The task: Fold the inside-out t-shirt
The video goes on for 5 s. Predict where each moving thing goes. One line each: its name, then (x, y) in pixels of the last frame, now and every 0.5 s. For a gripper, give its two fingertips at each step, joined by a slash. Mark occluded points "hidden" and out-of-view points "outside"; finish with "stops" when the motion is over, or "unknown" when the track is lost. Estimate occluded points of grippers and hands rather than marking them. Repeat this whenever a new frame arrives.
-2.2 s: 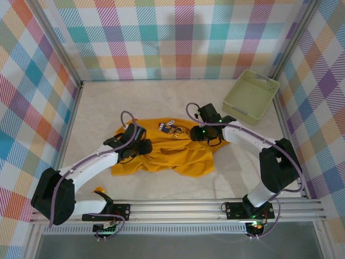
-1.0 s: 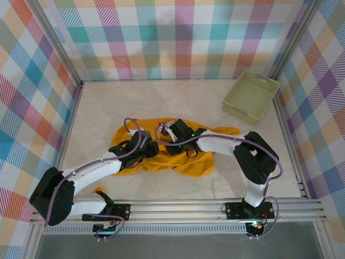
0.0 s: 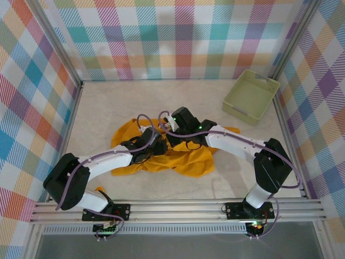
robot's left gripper: (149, 146)/(163, 145) (158, 144)/(159, 144) (160, 146)/(160, 146) (155, 146)/(155, 146) (155, 149)/(155, 149) (156, 150)/(156, 150) (156, 150)/(156, 150) (155, 150)/(155, 150) (157, 141)/(158, 140) (156, 147)/(157, 147) (163, 145)/(167, 145)
robot's right gripper: (168, 137)/(168, 137) (173, 134)/(173, 134) (172, 123)/(176, 121) (168, 141)/(174, 139) (167, 148)/(172, 147) (166, 143)/(172, 143) (169, 143)/(171, 143) (170, 142)/(171, 142) (177, 145)/(177, 145) (186, 140)/(190, 140) (179, 143)/(186, 141)

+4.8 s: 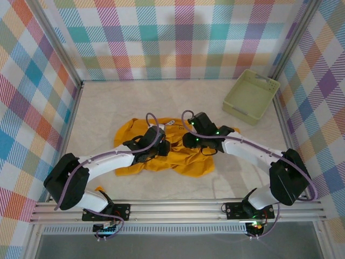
robot's left gripper: (164, 145)/(167, 146) (158, 146)/(163, 146) (158, 146)/(163, 146) (154, 146)/(160, 146) (154, 146)/(164, 145) (170, 148)/(181, 148) (174, 151)/(179, 151) (174, 154)/(174, 154) stops
robot's right gripper: (185, 141)/(190, 141) (177, 145)/(184, 144) (179, 142)/(181, 142) (180, 139)/(180, 139) (185, 146)/(186, 146) (199, 167)/(200, 167) (193, 157)/(199, 156) (185, 163)/(188, 162) (186, 154)/(190, 153) (187, 155)/(191, 154) (189, 154)/(189, 154)

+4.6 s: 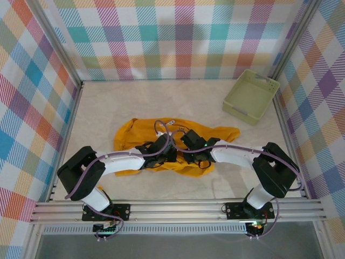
robot's left gripper: (174, 153)/(174, 153) (173, 152)/(173, 152) (169, 152)/(169, 152) (164, 156)/(172, 156) (171, 152)/(178, 154) (170, 156)/(180, 160) (176, 160)/(177, 160) (184, 154)/(184, 154) (180, 153)/(183, 153) (169, 152)/(182, 156) (181, 152)/(182, 152)
robot's right gripper: (187, 156)/(191, 155) (188, 151)/(188, 151) (198, 146)/(198, 146) (200, 170)/(200, 170) (200, 178)/(201, 178) (200, 179)/(201, 179) (193, 171)/(202, 169) (187, 164)/(196, 161) (190, 158)/(191, 157) (186, 150)/(186, 150) (190, 150)/(191, 150)

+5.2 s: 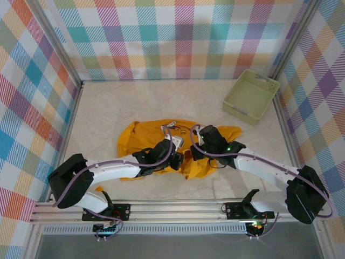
robot's left gripper: (182, 156)/(182, 156) (177, 153)/(177, 153) (176, 152)/(177, 153) (176, 156)/(176, 156) (176, 161)/(176, 161) (176, 160)/(176, 160) (173, 157)/(173, 157) (172, 158)/(172, 158) (157, 160)/(162, 161) stops
robot's right gripper: (192, 149)/(193, 148) (187, 147)/(192, 145) (175, 167)/(179, 165) (184, 155)/(188, 154) (184, 152)/(189, 151) (177, 142)/(181, 141) (177, 137)/(182, 136) (174, 155)/(178, 155) (167, 152)/(172, 151) (164, 158)/(169, 157) (164, 156)/(166, 156)

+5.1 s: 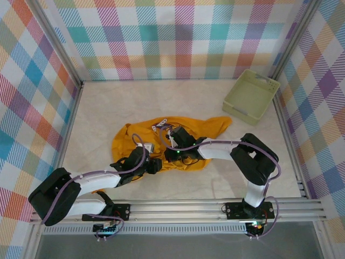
robot's left gripper: (154, 162)/(160, 162) (144, 154)/(153, 152) (140, 151)/(147, 149) (138, 153)/(147, 151) (156, 159)/(168, 159) (165, 161)/(173, 161) (168, 166)/(169, 166) stops
robot's right gripper: (166, 156)/(166, 156) (182, 154)/(182, 154) (193, 161)/(195, 160) (188, 167)/(194, 165) (186, 156)/(191, 154) (185, 151)/(190, 149) (179, 159)/(186, 156) (182, 145)/(183, 144) (180, 153)/(184, 151) (181, 164)/(185, 163) (180, 162)/(185, 161)

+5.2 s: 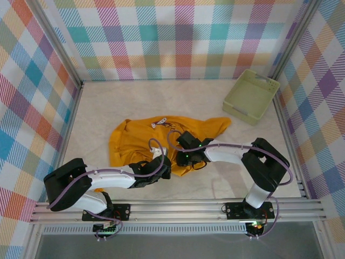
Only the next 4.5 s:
orange t-shirt: (164, 146) (164, 146) (164, 146) (168, 146) (171, 146) (172, 146) (175, 142) (178, 140) (179, 141) (181, 142)
robot's left gripper: (168, 166)/(169, 166) (168, 167)/(168, 167) (163, 164)/(169, 165) (121, 154)/(134, 149) (116, 162)/(127, 157) (124, 159)/(128, 157) (122, 138)/(122, 138) (115, 132)/(115, 132) (129, 144)/(129, 144) (110, 152)/(121, 145)
robot's right gripper: (179, 161)/(184, 160) (180, 159)/(181, 159) (182, 155)/(182, 155) (198, 152)/(199, 152) (209, 152)/(209, 152) (210, 149)/(210, 149) (216, 127)/(217, 127) (241, 115)/(241, 115) (216, 134)/(216, 134) (217, 133)/(217, 133)

